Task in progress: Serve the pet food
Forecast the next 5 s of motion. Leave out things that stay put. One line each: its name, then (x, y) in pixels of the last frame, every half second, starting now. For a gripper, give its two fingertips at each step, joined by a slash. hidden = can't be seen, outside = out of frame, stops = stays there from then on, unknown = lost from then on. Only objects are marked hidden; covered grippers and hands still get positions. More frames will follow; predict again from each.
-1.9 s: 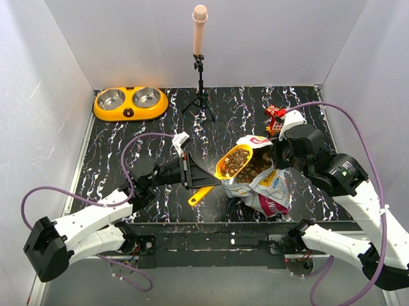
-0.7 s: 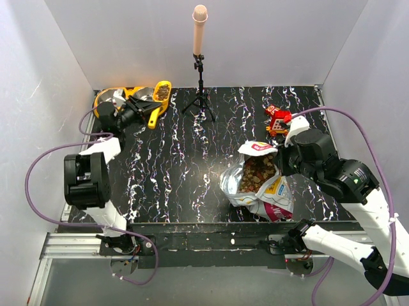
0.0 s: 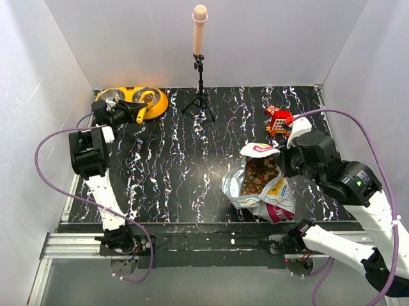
yellow scoop: (146, 104) (145, 106) (142, 101) (142, 98) (146, 95) (148, 93) (148, 92) (148, 91) (147, 91) (146, 91) (168, 118)
robot's left gripper: (148, 109)/(147, 104) (147, 108)/(146, 104) (142, 105)/(141, 100) (146, 99)/(144, 95) (149, 94)/(147, 90) (151, 92)/(149, 88) (150, 93)/(148, 89) (150, 91)/(148, 87) (150, 87)/(148, 83) (150, 89)/(148, 85) (169, 121)/(171, 115)

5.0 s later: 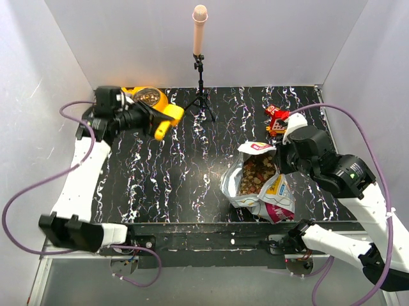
yellow scoop: (169, 119) (185, 168) (204, 167) (216, 172) (232, 173) (241, 172) (243, 171) (240, 172) (238, 170) (235, 169) (231, 172)
open pet food bag: (259, 182) (251, 180) (245, 175) (246, 175) (249, 177) (258, 177) (261, 176) (260, 175) stops
robot's left gripper: (172, 125)/(174, 119) (181, 177)/(184, 173) (202, 173)/(205, 168) (219, 180)/(223, 174) (238, 181)/(242, 177) (248, 179)/(250, 175) (241, 178)/(243, 176) (234, 182)/(237, 180) (233, 177)/(235, 175) (230, 174)/(231, 172) (224, 180)/(224, 178)
robot's right gripper: (274, 158)/(274, 158) (257, 154)/(257, 154) (249, 150)/(249, 150) (249, 151)/(249, 151) (247, 153)/(247, 153) (256, 153)/(256, 153) (265, 151)/(265, 151) stops

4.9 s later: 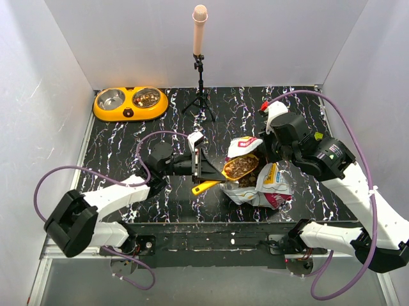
yellow scoop: (232, 172) (225, 173) (197, 136) (169, 99) (142, 92) (121, 98) (113, 105) (113, 105) (113, 102) (116, 98) (119, 96)
open pet food bag: (258, 175) (257, 174) (259, 179) (261, 183) (262, 184) (262, 184) (264, 184) stops
robot's left gripper: (225, 180)/(226, 178) (217, 182)/(216, 180) (214, 132)/(213, 129) (172, 102)/(171, 97) (144, 98)/(143, 94) (124, 102)/(122, 99) (117, 108)/(116, 104) (117, 107)/(115, 103) (120, 102)/(117, 98) (122, 100)/(119, 96) (125, 97)/(122, 93)
robot's right gripper: (264, 148)/(264, 148) (266, 147)/(266, 147) (268, 149)/(268, 149) (274, 155)/(274, 155) (273, 156)/(273, 156) (275, 155)/(275, 155) (278, 154)/(278, 154) (278, 153)/(278, 153) stops

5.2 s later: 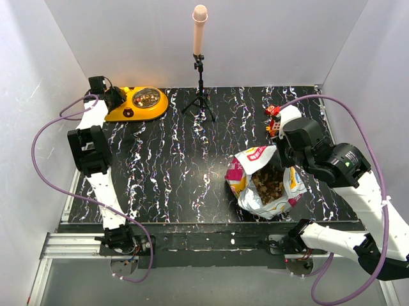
yellow scoop: (120, 95) (119, 94) (118, 93) (117, 92) (117, 92) (113, 86) (132, 98) (160, 116) (187, 134) (207, 163) (212, 153)
open pet food bag: (266, 182) (266, 182) (266, 182) (266, 182) (266, 182) (266, 182) (261, 176) (255, 169) (250, 162) (234, 150) (244, 161)
robot's left gripper: (126, 96)/(123, 93) (124, 97)/(121, 93) (121, 93)/(118, 89) (121, 97)/(118, 93) (118, 88)/(115, 84) (116, 86)/(113, 81) (121, 93)/(118, 89) (141, 90)/(139, 85) (185, 138)/(186, 132) (204, 173)/(207, 167) (211, 156)/(215, 151)
robot's right gripper: (281, 151)/(281, 151) (281, 151)/(281, 151) (280, 151)/(280, 151) (280, 151)/(280, 151) (280, 151)/(280, 151) (280, 151)/(280, 151) (280, 152)/(280, 152) (276, 149)/(276, 149) (257, 132)/(257, 132) (241, 119)/(241, 119) (250, 132)/(250, 132)

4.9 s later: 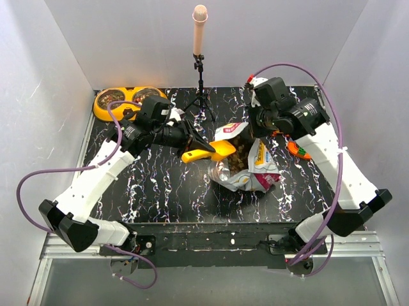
yellow scoop: (212, 152) (214, 160) (217, 162) (225, 166) (224, 159) (225, 159) (225, 158) (226, 158) (223, 159) (219, 164) (220, 162)
open pet food bag: (244, 160) (240, 165) (239, 165) (235, 164) (235, 161) (236, 170) (238, 169) (240, 169) (241, 169) (243, 169) (249, 170)
robot's left gripper: (211, 155)/(214, 150) (213, 163)/(217, 158) (218, 165)/(220, 158) (228, 173)/(229, 167) (222, 160)/(225, 156) (220, 164)/(222, 161) (219, 164)/(221, 162) (219, 165)/(220, 162) (218, 167)/(219, 165) (212, 172)/(212, 170) (214, 171)/(213, 168)
robot's right gripper: (250, 131)/(250, 131) (245, 134)/(245, 134) (240, 135)/(240, 135) (232, 140)/(232, 140) (235, 137)/(235, 137) (243, 142)/(243, 142) (249, 138)/(249, 138) (252, 136)/(252, 136) (253, 136)/(253, 136) (255, 136)/(255, 136) (260, 137)/(260, 137)

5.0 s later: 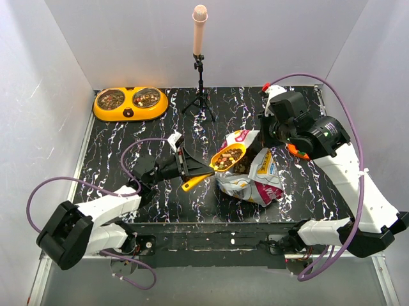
yellow scoop: (220, 163) (214, 152) (192, 119) (166, 104) (145, 105) (144, 105) (142, 100) (144, 95) (142, 90) (145, 89) (147, 90)
open pet food bag: (249, 170) (249, 170) (258, 177) (260, 178) (260, 174) stops
robot's left gripper: (214, 171)/(214, 168) (210, 160)/(209, 158) (190, 125)/(190, 121) (164, 105)/(164, 101) (145, 109)/(144, 105) (143, 107)/(142, 102) (143, 101)/(142, 97) (145, 92)/(143, 88) (145, 88)/(142, 84) (148, 90)/(145, 86) (150, 90)/(148, 86)
robot's right gripper: (260, 137)/(260, 137) (261, 138)/(261, 138) (271, 147)/(271, 147) (272, 148)/(272, 148) (272, 143)/(272, 143) (274, 142)/(274, 142) stops

